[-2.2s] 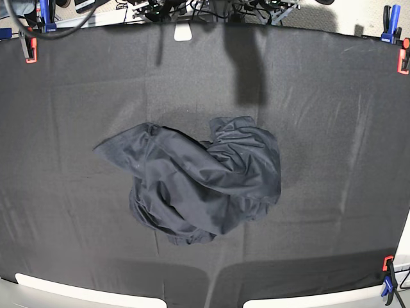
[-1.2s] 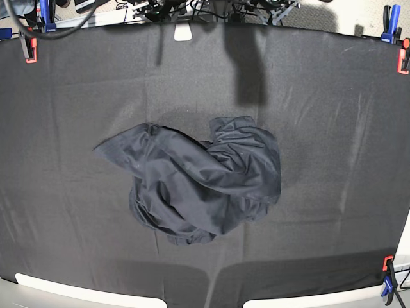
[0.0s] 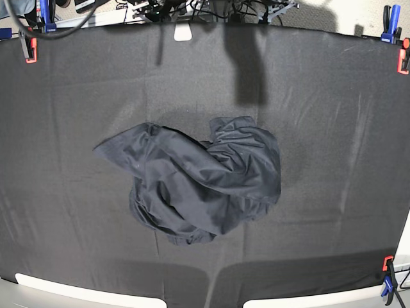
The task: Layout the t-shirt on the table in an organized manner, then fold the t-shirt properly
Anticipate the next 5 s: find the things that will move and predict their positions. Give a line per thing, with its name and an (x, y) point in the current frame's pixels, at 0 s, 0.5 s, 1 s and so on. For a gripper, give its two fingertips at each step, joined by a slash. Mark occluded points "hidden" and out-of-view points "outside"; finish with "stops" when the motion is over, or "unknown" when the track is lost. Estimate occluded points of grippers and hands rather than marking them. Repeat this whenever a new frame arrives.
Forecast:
robot's left gripper: (256, 5)/(243, 1) (256, 7)/(243, 3) outside (277, 8)/(263, 6) (295, 7)/(281, 7) outside outside outside outside outside (310, 14)/(290, 6)
robot's right gripper: (190, 17)/(178, 20) (189, 17)/(177, 20) (189, 17)/(177, 21) (171, 16)/(159, 18) (154, 8)/(142, 10) outside outside outside outside outside (118, 26)/(103, 34)

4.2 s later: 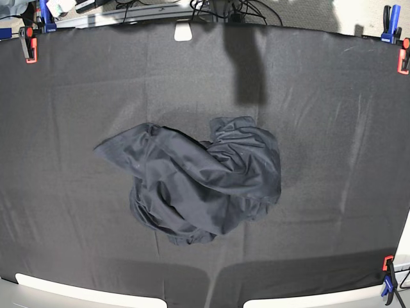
robot's left gripper: outside outside (307, 57)/(287, 49) (319, 164)/(296, 156) (324, 194)/(299, 186) (322, 187)/(299, 178) (322, 183)/(298, 174) (321, 176)/(297, 167) stops
robot's right gripper: outside outside/(98, 3) (122, 69)/(106, 76) (105, 172)/(87, 179) (135, 164)/(118, 178) (201, 149)/(185, 166) (191, 154)/(176, 166) (146, 147)/(130, 155) (158, 137)/(143, 147) (163, 131)/(158, 134) (226, 101)/(226, 101)

